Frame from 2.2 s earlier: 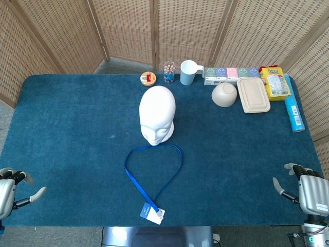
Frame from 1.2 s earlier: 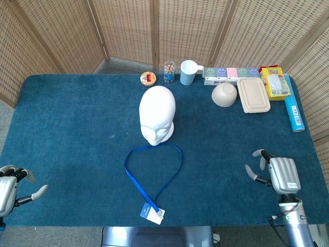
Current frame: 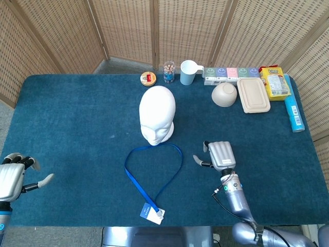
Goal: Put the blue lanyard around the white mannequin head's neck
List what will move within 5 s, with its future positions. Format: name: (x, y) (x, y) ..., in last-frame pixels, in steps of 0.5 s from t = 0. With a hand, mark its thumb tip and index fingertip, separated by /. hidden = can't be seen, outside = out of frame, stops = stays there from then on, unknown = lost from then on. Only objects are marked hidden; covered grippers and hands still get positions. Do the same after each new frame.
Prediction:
left robot hand: (53, 174)/(39, 170) (52, 173)/(38, 169) (51, 174)/(37, 170) (51, 174)/(37, 170) (52, 174)/(38, 170) (54, 174)/(40, 169) (55, 173)/(42, 169) (55, 173)/(42, 169) (54, 174)/(42, 170) (54, 174)/(42, 170) (78, 166)/(65, 158)
right robot hand: (194, 155)/(205, 151) (185, 161)/(191, 153) (181, 162)/(186, 153) (179, 159)/(184, 151) (178, 156)/(182, 149) (181, 156)/(185, 149) (185, 155)/(189, 149) (185, 153)/(187, 150) stops

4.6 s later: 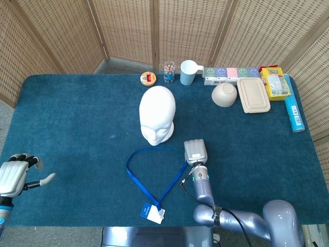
left robot hand: (56, 174)/(42, 169) (84, 164)/(70, 156) (106, 157)/(93, 149) (117, 158)/(107, 153) (128, 158)/(119, 154) (133, 160)/(124, 155) (133, 160)/(126, 156) (133, 159)/(127, 157) (131, 158)/(128, 156) (129, 157)/(126, 156) (126, 154)/(123, 153)

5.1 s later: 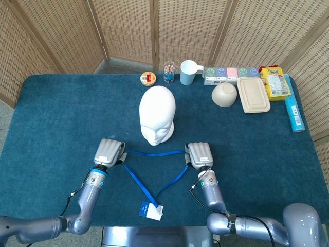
blue lanyard with badge: (155, 184) (154, 177) (155, 153) (159, 136) (163, 122) (163, 121) (159, 121) (157, 117) stops
left robot hand: (126, 153)/(122, 152) (125, 147)/(120, 147) (122, 133)/(117, 134) (122, 114)/(116, 114) (122, 100)/(117, 100) (122, 98)/(117, 98) (119, 96)/(114, 97) (118, 93)/(113, 94) (120, 93)/(115, 94) (122, 96)/(118, 97) (123, 97)/(119, 98)
right robot hand: (186, 154)/(187, 151) (185, 148)/(185, 145) (192, 134)/(192, 130) (202, 112)/(201, 109) (207, 96)/(207, 93) (205, 93)/(205, 90) (201, 91)/(201, 88) (199, 85)/(199, 82) stops

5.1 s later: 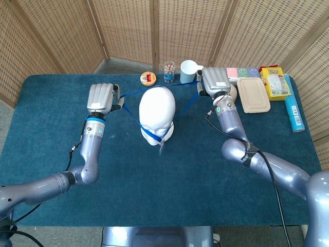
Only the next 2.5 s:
blue lanyard with badge: (160, 117) (159, 118) (156, 133) (155, 140) stops
left robot hand: (123, 97)/(119, 98) (125, 100)/(120, 97) (125, 104)/(120, 94) (118, 111)/(113, 95) (93, 127)/(90, 109) (67, 153)/(64, 135)
right robot hand: (198, 83)/(199, 80) (195, 80)/(200, 82) (196, 77)/(203, 80) (201, 74)/(209, 78) (219, 88)/(224, 90) (239, 123)/(245, 122)

